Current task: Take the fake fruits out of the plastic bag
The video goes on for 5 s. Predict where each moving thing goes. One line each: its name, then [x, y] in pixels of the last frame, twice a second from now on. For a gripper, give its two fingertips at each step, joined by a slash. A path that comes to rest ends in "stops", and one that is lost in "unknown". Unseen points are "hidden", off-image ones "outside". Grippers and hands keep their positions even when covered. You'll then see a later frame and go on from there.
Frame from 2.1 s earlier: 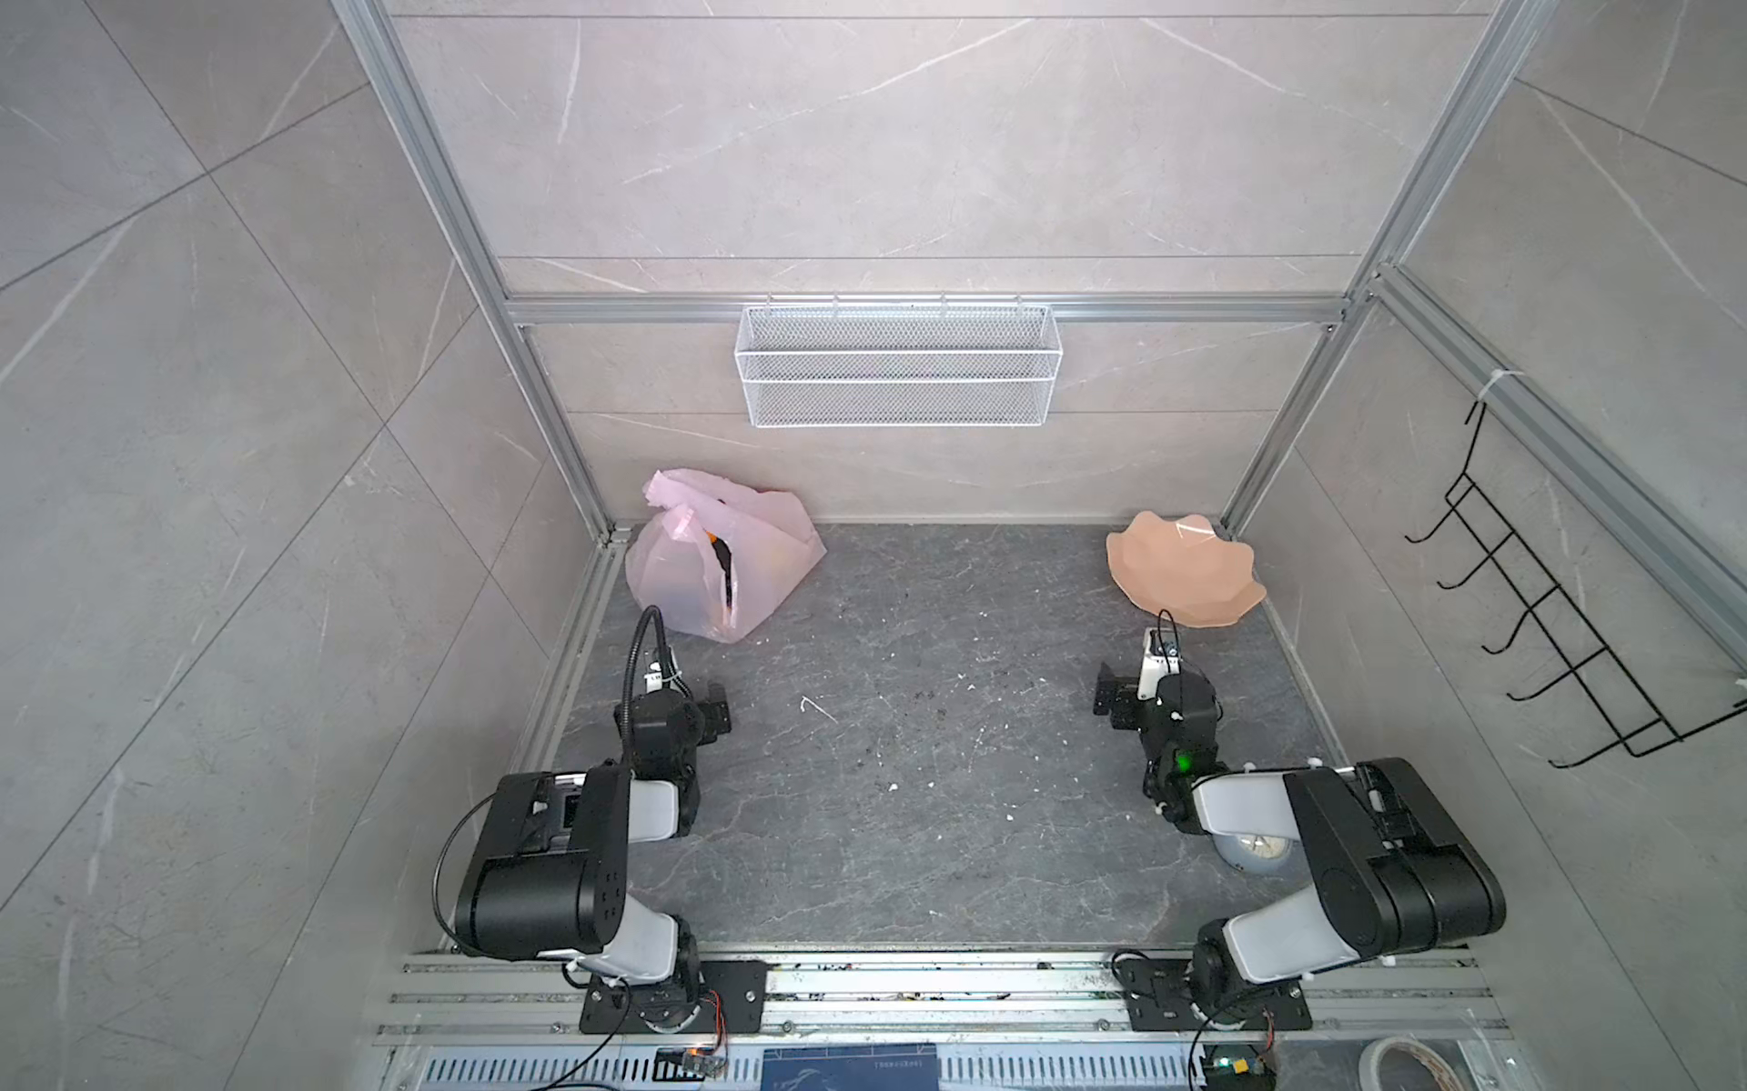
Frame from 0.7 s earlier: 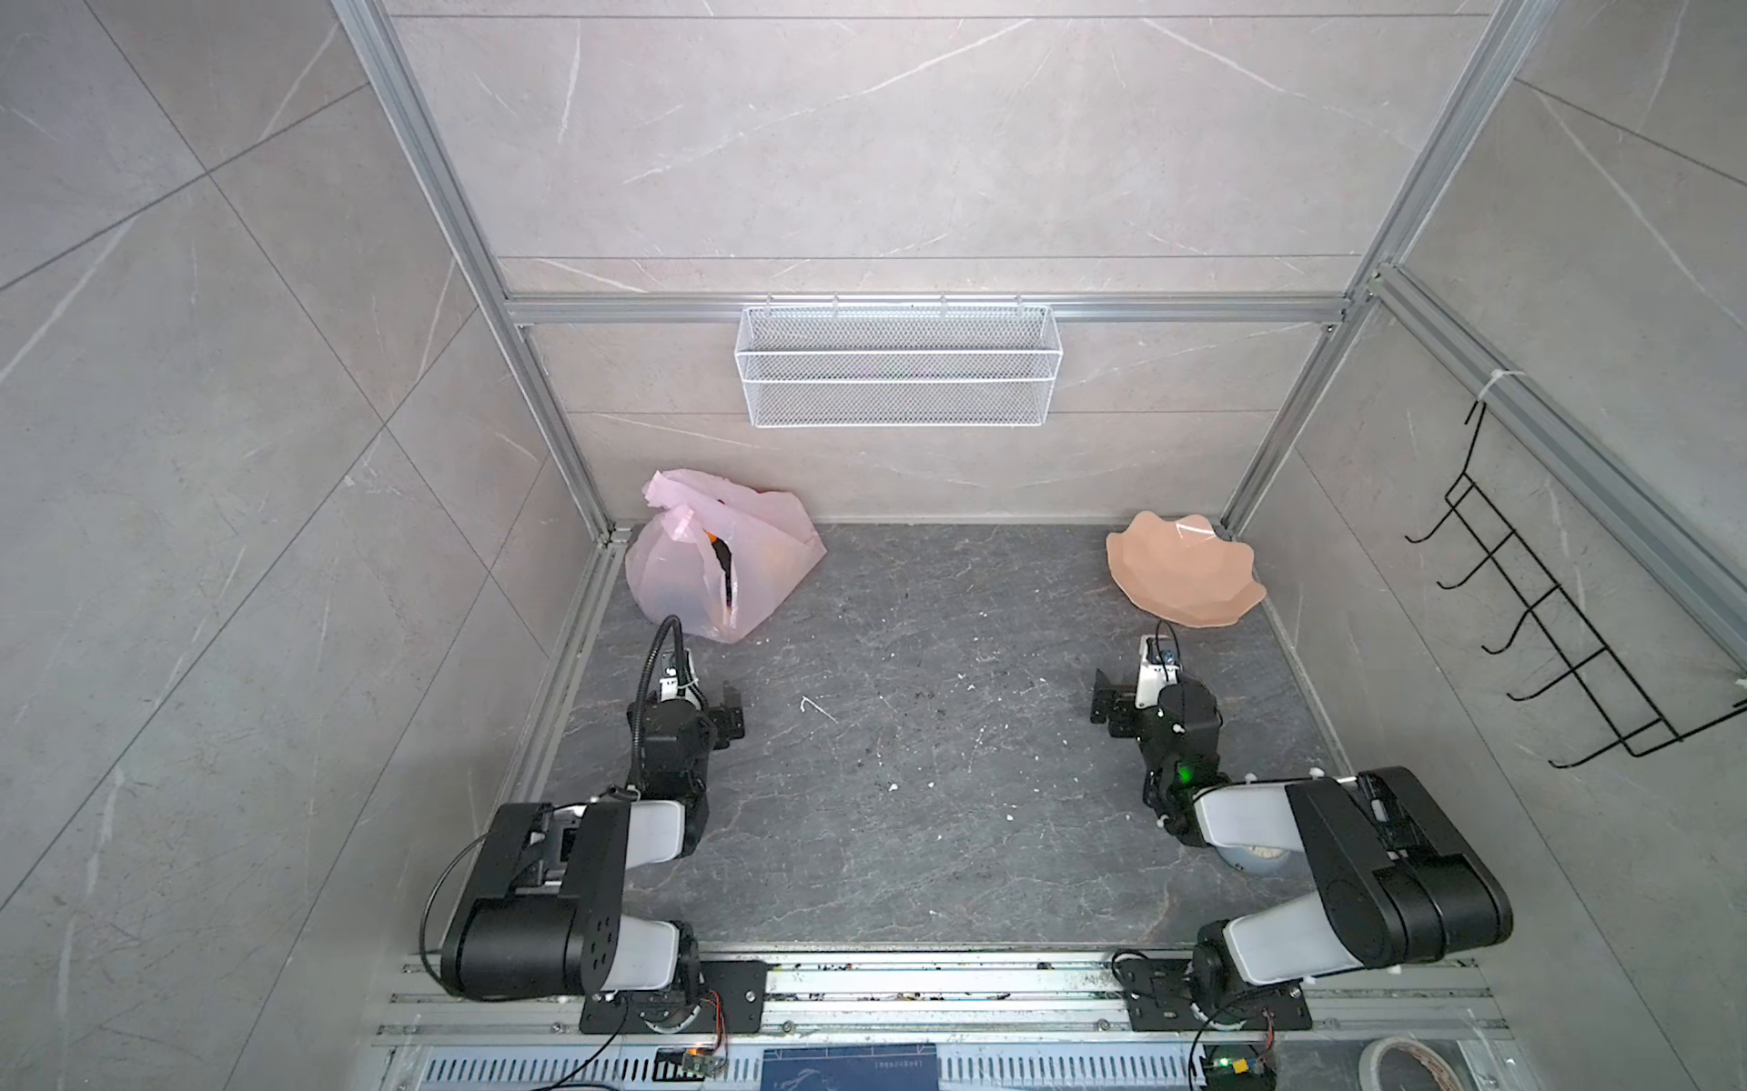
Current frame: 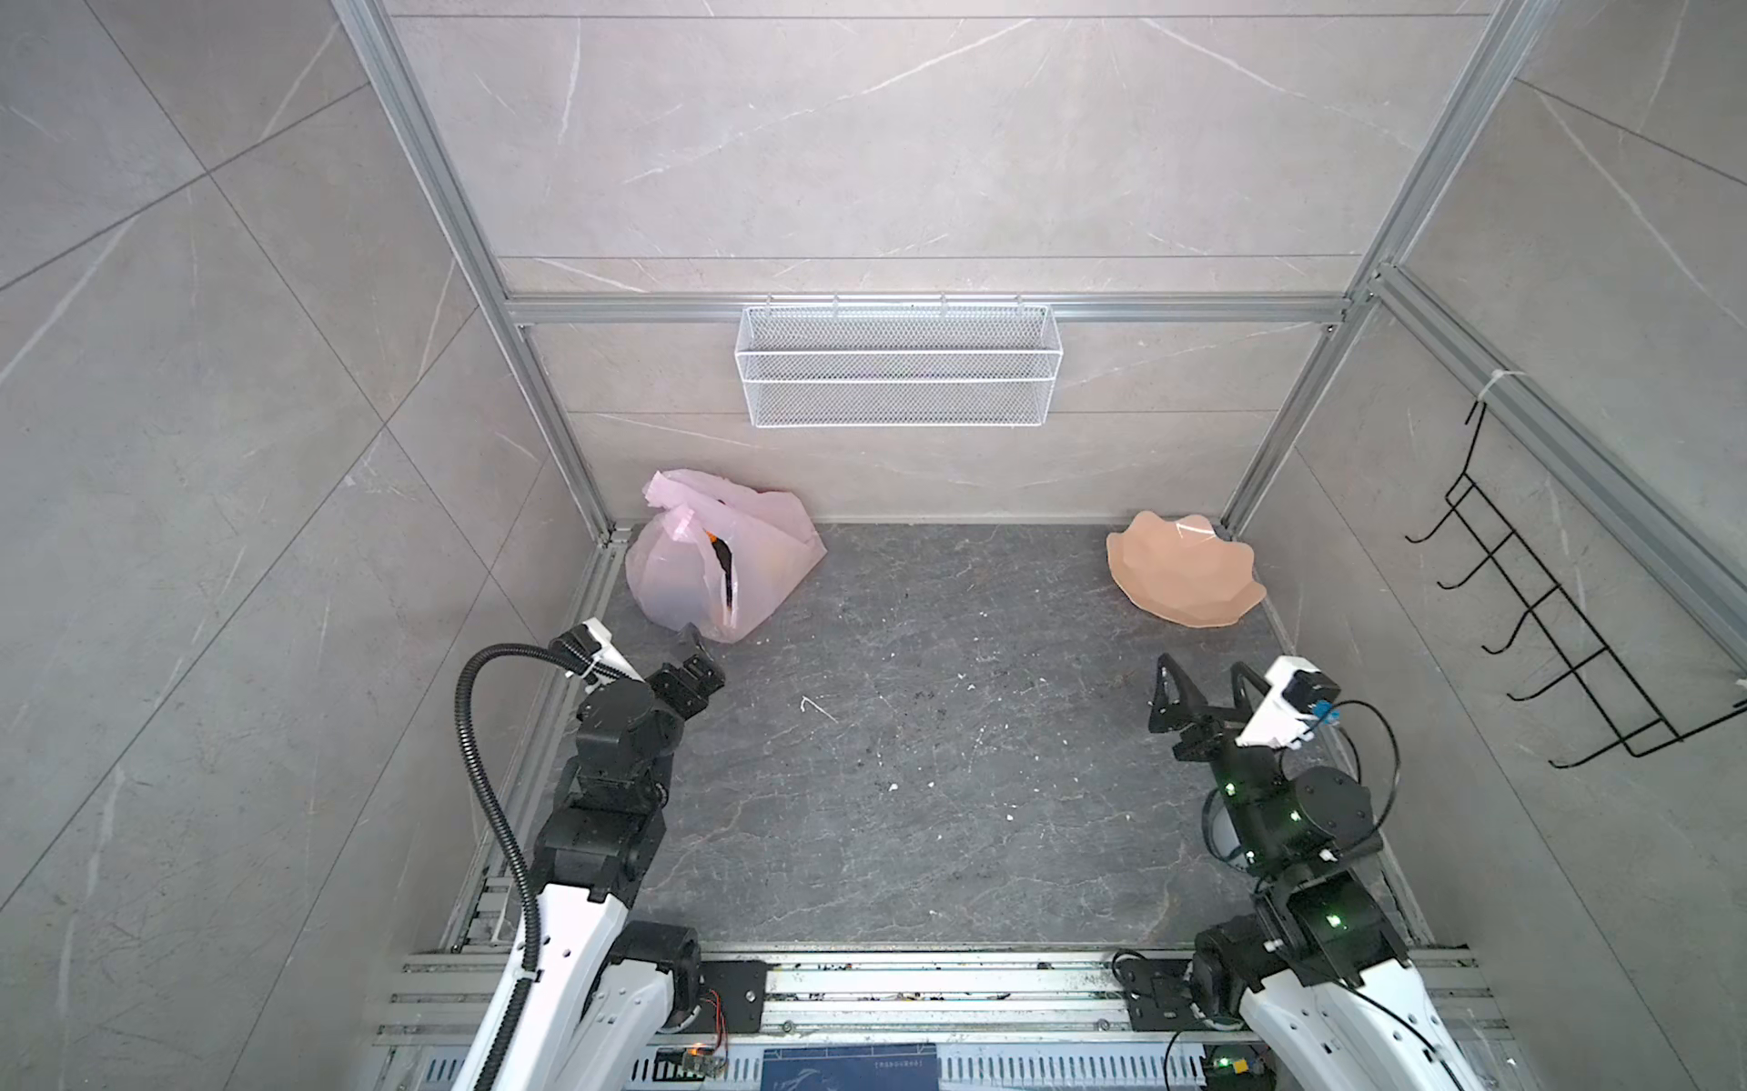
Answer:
pink plastic bag: [721, 554] [721, 554] [721, 554] [727, 551] [735, 568] [842, 621] [901, 645] [942, 660] [928, 658] [914, 656] [909, 668]
small orange: [712, 540] hidden [712, 540] [710, 533] hidden [830, 625] hidden hidden hidden [843, 646] [858, 664]
green fruit: hidden hidden hidden hidden hidden [803, 630] hidden hidden hidden [824, 638] [834, 653]
left gripper: [693, 630]/[718, 671] [726, 518]/[748, 554] [718, 488]/[738, 495] [725, 477]/[737, 480] [848, 518]/[857, 523] [1008, 586]/[1016, 591] [976, 636]/[983, 643] [895, 682]/[901, 690] [858, 683]/[862, 692] [820, 684]/[823, 695] [801, 697]/[803, 708]
right gripper: [1163, 655]/[1152, 723] [1166, 671]/[1163, 734] [1137, 684]/[1145, 749] [1127, 694]/[1137, 757] [1103, 689]/[1116, 743] [1089, 676]/[1104, 726] [1054, 675]/[1072, 725] [1013, 676]/[1035, 728] [1018, 662]/[1031, 696] [1024, 647]/[1028, 665] [1024, 643]/[1025, 654]

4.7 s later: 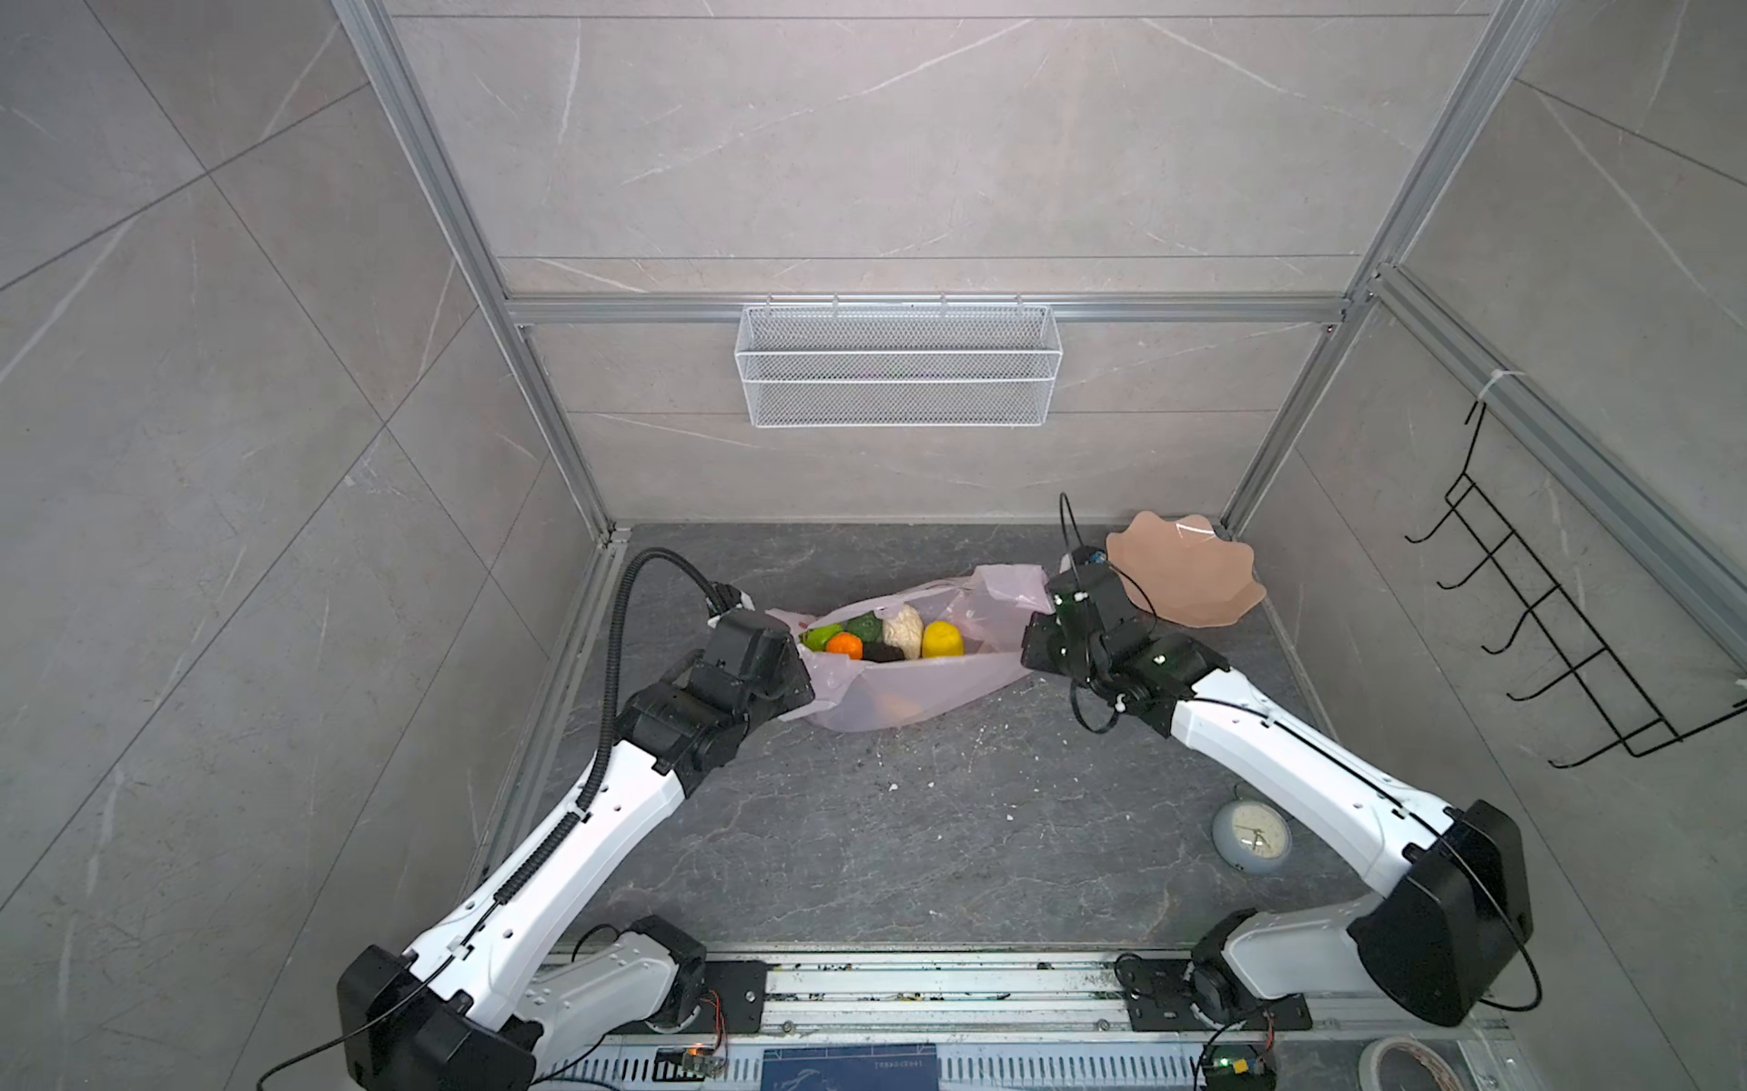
pink plastic bag: [909, 655] [909, 677] [909, 696] [909, 696] [909, 696] [909, 697] [912, 695] [890, 681] [857, 669] stops
yellow lemon: [942, 641] [959, 655] [973, 672] [974, 679] [974, 677] [973, 675] [972, 670] [929, 650] [859, 637] [833, 638] [833, 641]
small orange: [843, 646] [868, 675] [891, 702] [884, 702] hidden [876, 698] [880, 693] hidden [835, 704] stops
dark grape bunch: [882, 655] [900, 676] [921, 697] [922, 701] [920, 703] hidden [920, 696] [900, 686] [861, 685] [845, 692] hidden
beige pear-shaped fruit: [904, 630] [913, 653] [920, 671] hidden hidden hidden [917, 663] [883, 654] [831, 659] [812, 670] [816, 671]
green fruit: [824, 638] [841, 662] [854, 682] hidden hidden hidden [854, 671] hidden [808, 701] [810, 703] hidden
left gripper: [805, 685]/[808, 696] [798, 706]/[800, 717] [796, 732]/[798, 743] [809, 718]/[809, 740] [873, 701]/[864, 729] [925, 689]/[906, 719] [918, 649]/[902, 670] [842, 606]/[839, 619] [799, 615]/[802, 626] [806, 633]/[808, 644] [816, 636]/[819, 646]
right gripper: [1026, 641]/[1026, 652] [1022, 644]/[1023, 655] [1028, 651]/[1029, 661] [1031, 655]/[1031, 666] [1029, 658]/[1029, 669] [1032, 658]/[1032, 669] [1030, 651]/[1031, 662] [985, 625]/[988, 636] [948, 608]/[955, 630] [906, 644]/[920, 678] [843, 706]/[857, 734]

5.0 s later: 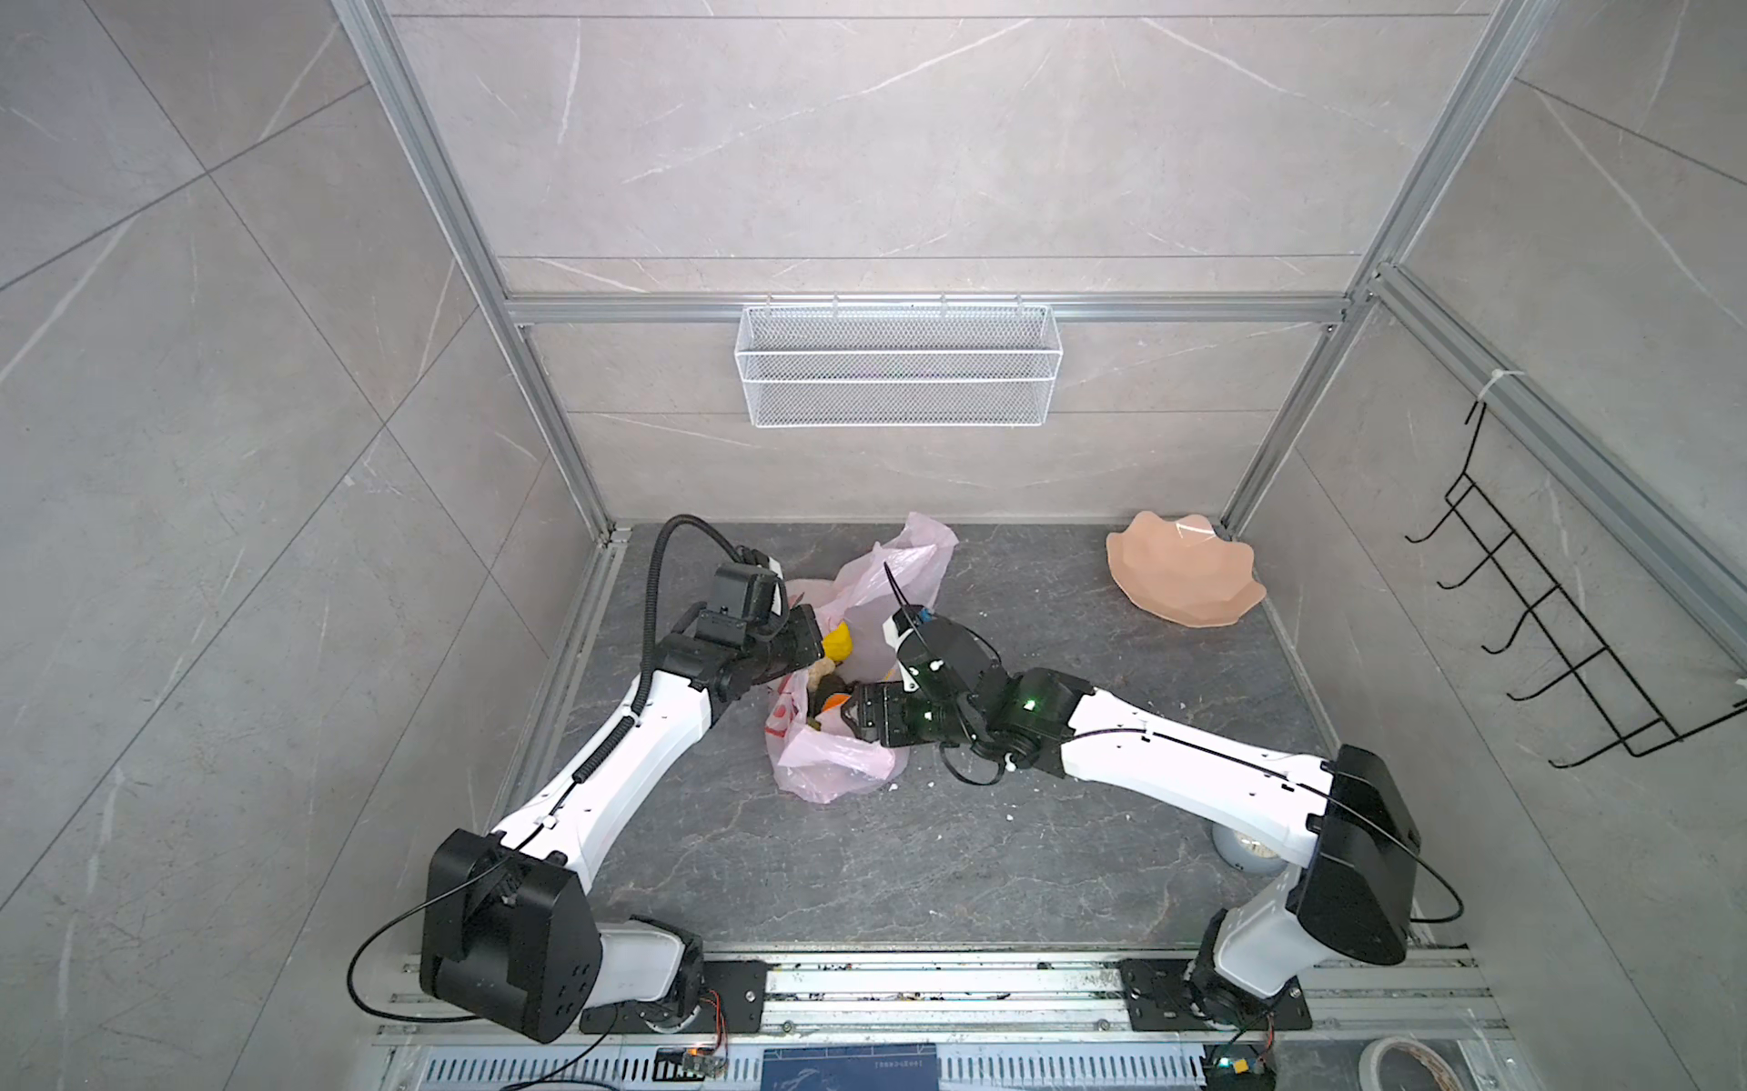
pink plastic bag: [846, 668] [852, 682] [837, 690] [833, 706] [839, 709] [846, 703] [849, 702] [847, 708] [842, 715] stops
left gripper: [816, 636]/[819, 646] [805, 657]/[808, 668] [774, 689]/[777, 697] [807, 719]/[810, 730] [807, 739]/[809, 750] stops
right gripper: [843, 706]/[857, 734] [904, 783]/[906, 796] [918, 813]/[918, 827] [883, 838]/[885, 852] [885, 846]/[888, 859] [895, 810]/[903, 833] [893, 774]/[907, 812] [864, 759]/[881, 800] [849, 780]/[868, 818] [850, 828]/[869, 865] [839, 839]/[859, 878]

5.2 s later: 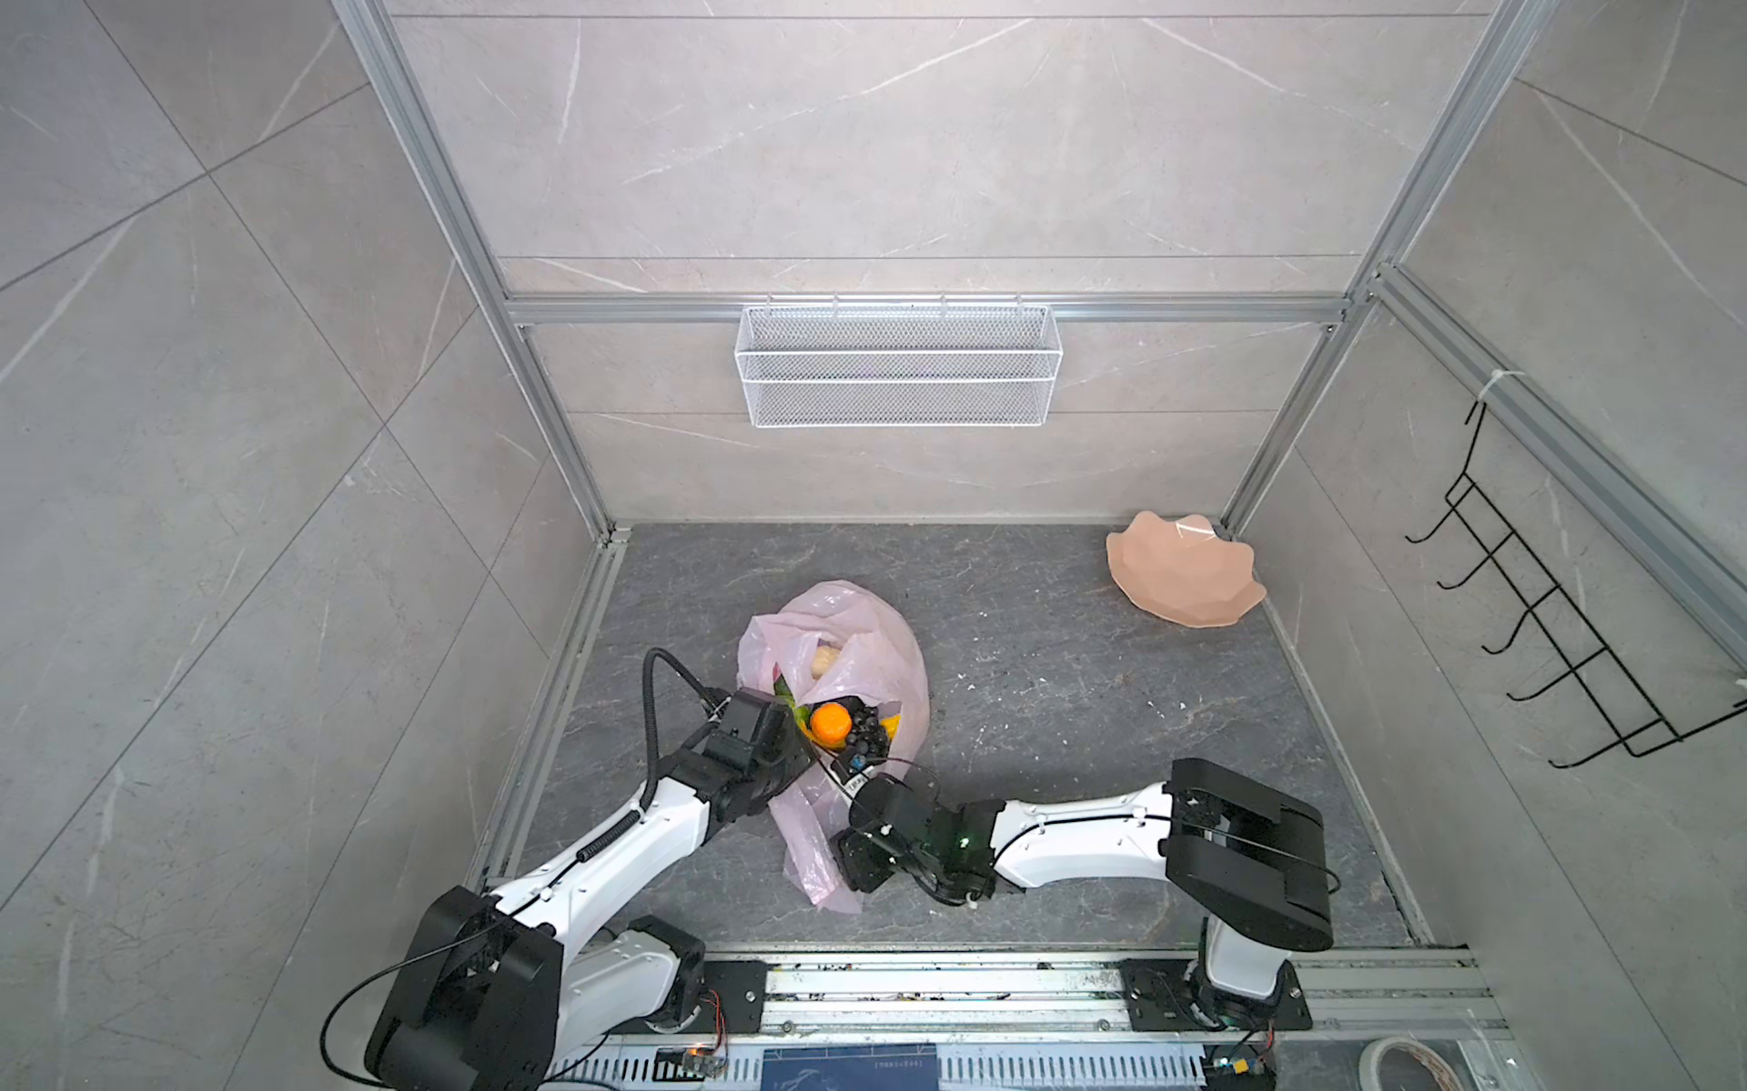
pink plastic bag: [833, 726] [840, 702] [858, 719] [871, 737] [873, 729] [882, 723] [884, 723] [884, 723] [884, 723] [880, 718] [871, 696]
peach scalloped bowl: [1185, 570] [1185, 570] [1185, 570] [1185, 570] [1185, 570] [1185, 570] [1185, 570] [1184, 570] [1178, 568] [1140, 589] [1067, 662]
small orange: [830, 723] [830, 705] [840, 697] [855, 694] stops
left gripper: [805, 747]/[808, 758] [788, 703]/[790, 713] [802, 734]/[803, 745] [815, 768]/[815, 779] [830, 749]/[830, 760] [840, 742]/[840, 753] [835, 750]/[835, 761] [835, 750]/[835, 761] [835, 750]/[835, 761] [838, 740]/[838, 751] [851, 700]/[851, 710]
right gripper: [835, 843]/[854, 884] [847, 806]/[868, 845] [881, 766]/[898, 808] [948, 722]/[957, 765] [1072, 647]/[1069, 678] [1150, 609]/[1142, 631] [1154, 584]/[1154, 611] [1149, 586]/[1149, 613] [1148, 587]/[1148, 608] [1140, 612]/[1141, 631] [1100, 700]/[1104, 716]

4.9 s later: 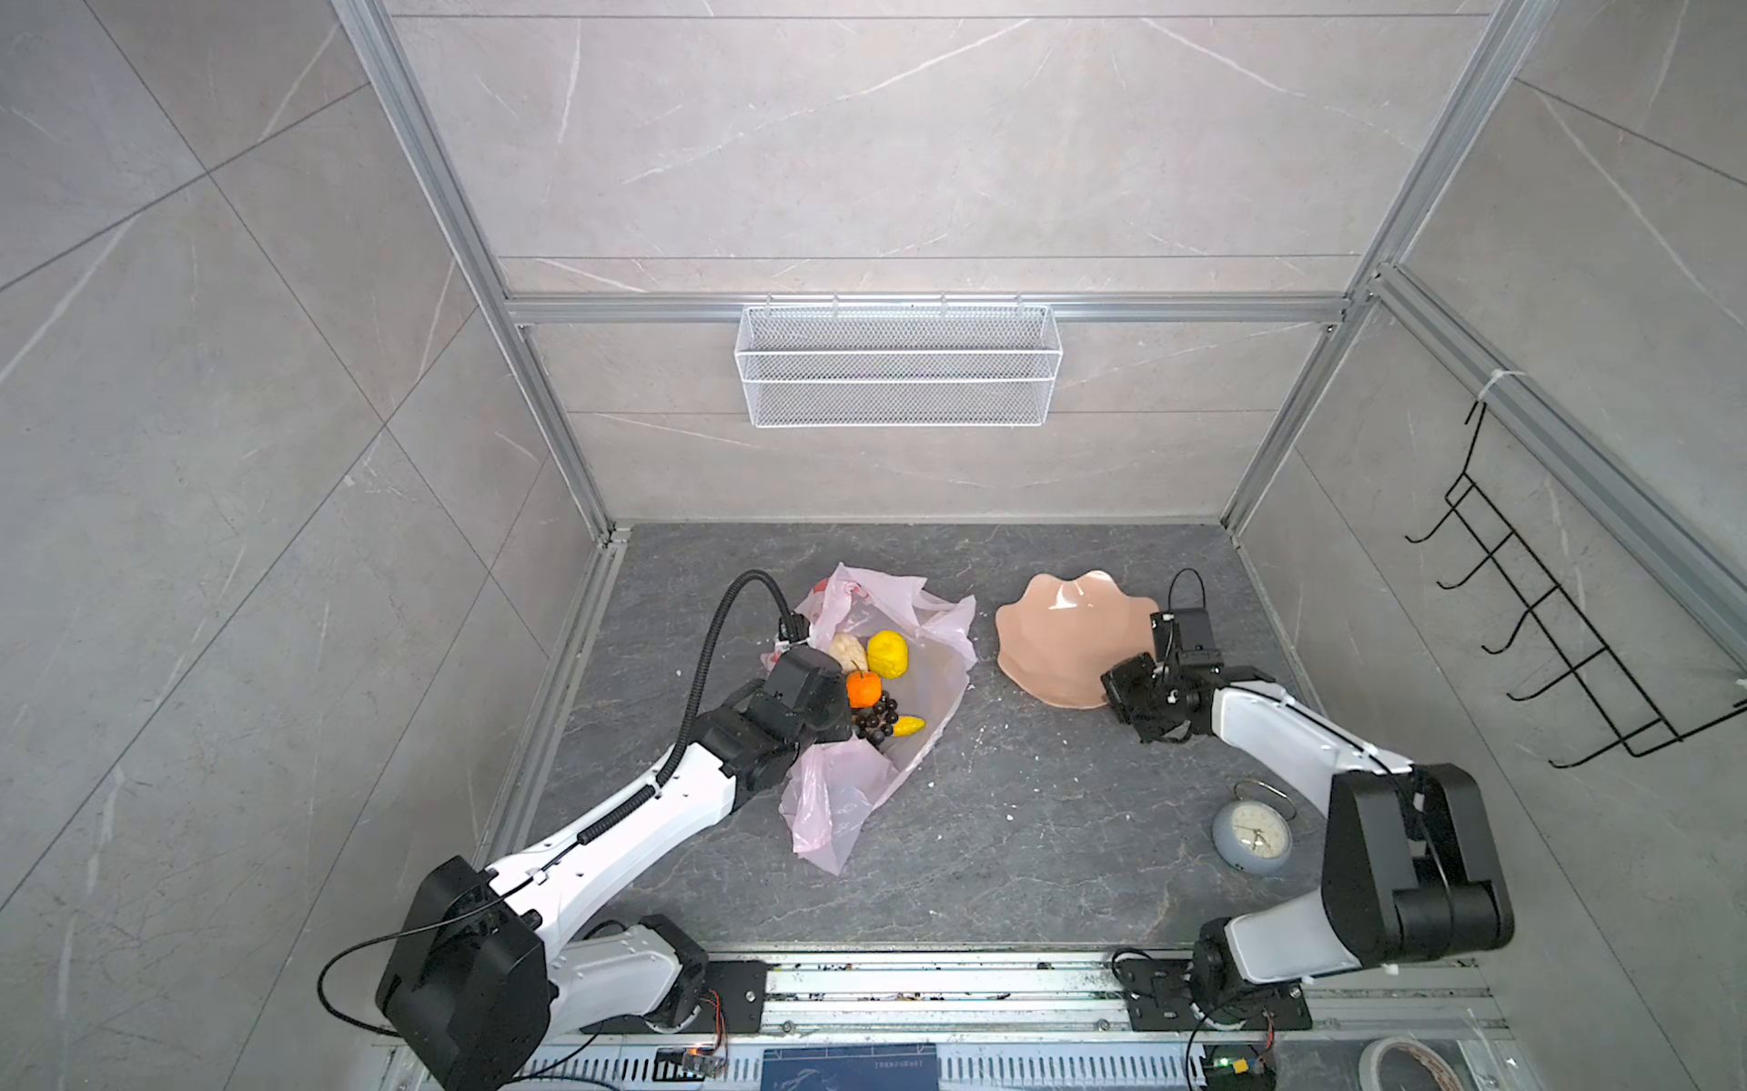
pink plastic bag: [873, 704] [865, 674] [877, 685] [886, 697] [880, 710] [871, 716] [847, 720] [839, 724] stops
peach scalloped bowl: [1078, 641] [1037, 720] [1036, 745] [1035, 766] stops
yellow lemon: [887, 655] [890, 649] [894, 645] [898, 641] [898, 642] [894, 646] [888, 657] [864, 661] stops
dark grape bunch: [876, 720] [882, 704] [879, 704] [875, 705] [867, 713] [856, 721] [839, 729] stops
yellow banana: [884, 726] [890, 717] [890, 711] [889, 706] [879, 704] [862, 709] [847, 715] stops
left gripper: [846, 712]/[846, 723] [863, 666]/[863, 676] [852, 689]/[852, 700] [842, 714]/[842, 725] [831, 747]/[831, 757] [818, 761]/[818, 772] [786, 764]/[786, 775] [788, 769]/[788, 780] [810, 774]/[810, 785] stops
right gripper: [1106, 676]/[1111, 693] [1086, 764]/[1084, 780] [1100, 775]/[1092, 795] [1096, 778]/[1088, 801] [992, 724]/[1001, 760] [923, 693]/[931, 732] [877, 672]/[885, 710] [870, 657]/[874, 692] [848, 642]/[855, 677] [836, 639]/[854, 669] [831, 643]/[861, 665]

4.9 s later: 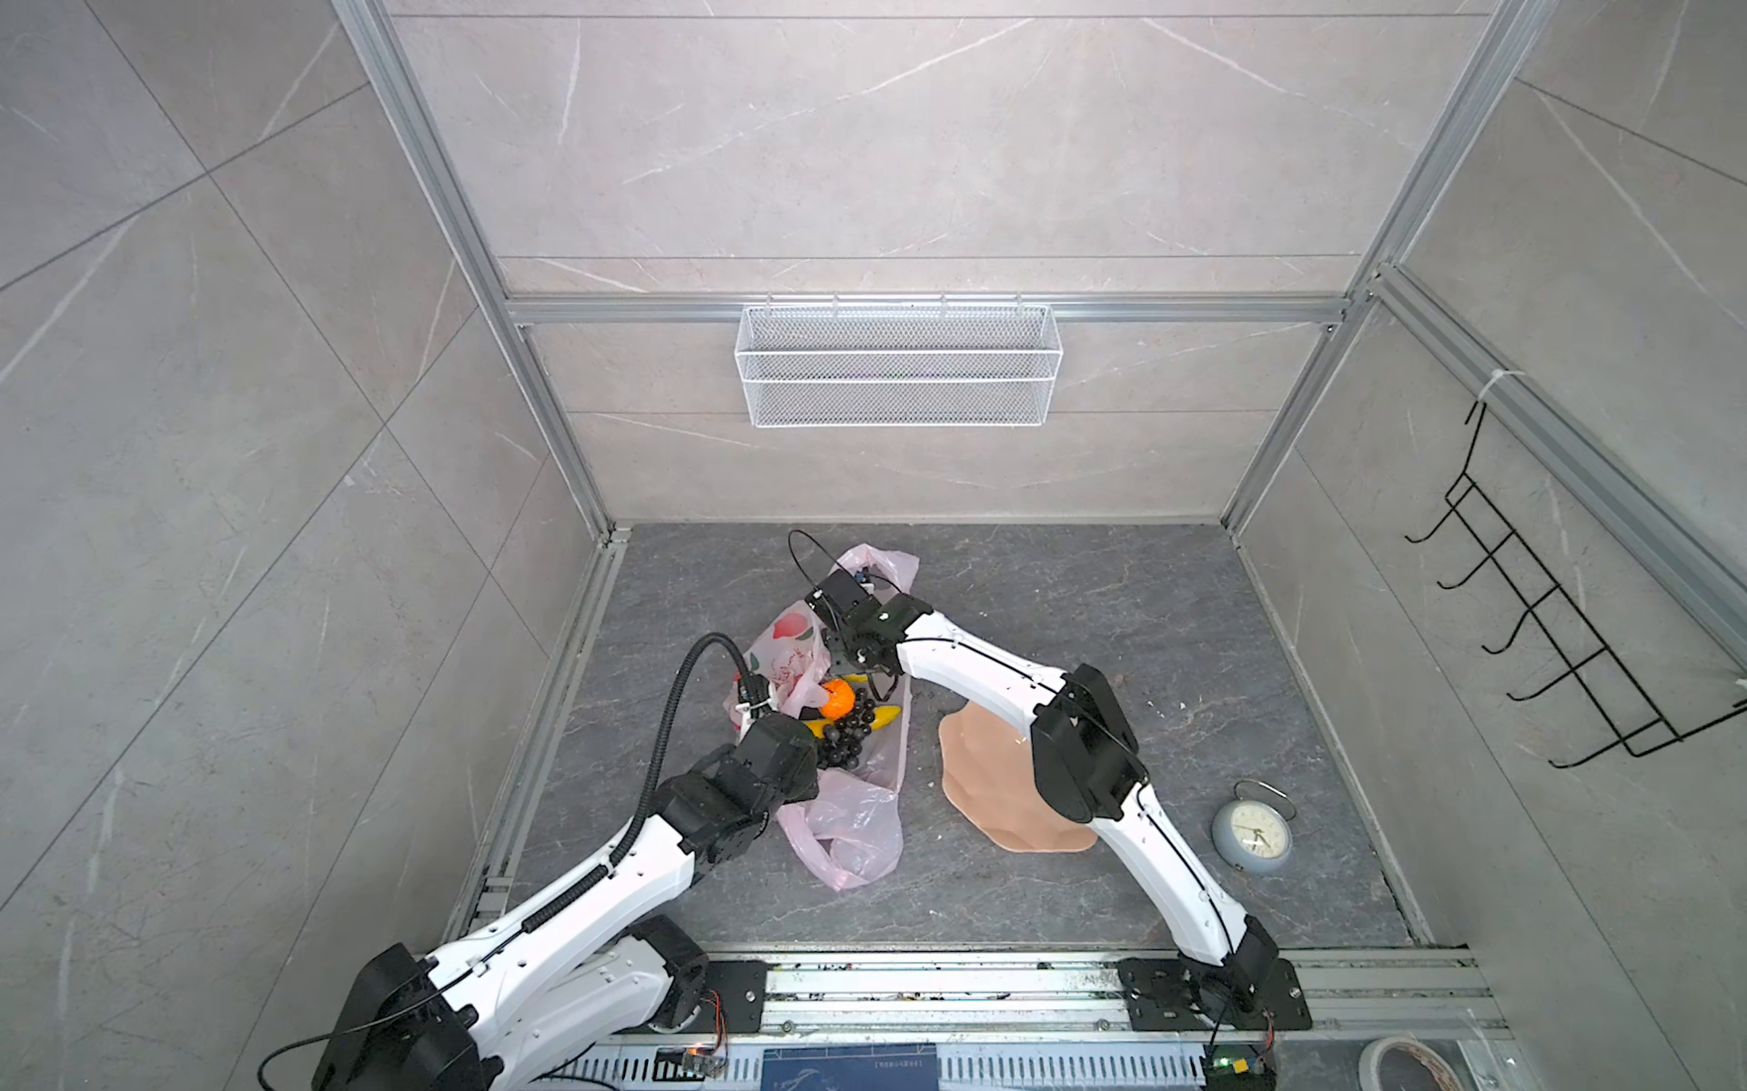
yellow lemon: [852, 655] [855, 667] [860, 681] [876, 687] [955, 697] [1026, 736] [1038, 762] [1033, 762] [1032, 761] hidden hidden
yellow banana: [852, 720] [850, 722] [849, 721] [851, 720] [855, 718] [857, 717] [857, 717] [857, 717] [857, 717] [837, 724] [818, 730]
right gripper: [830, 641]/[860, 663] [837, 659]/[865, 682] [850, 670]/[867, 703] [873, 671]/[880, 712] [958, 681]/[965, 723] [1025, 717]/[1032, 760] [1023, 753]/[1049, 774] [1008, 759]/[1054, 764] [1006, 754]/[1057, 759] [927, 727]/[953, 755] [844, 726]/[852, 771]

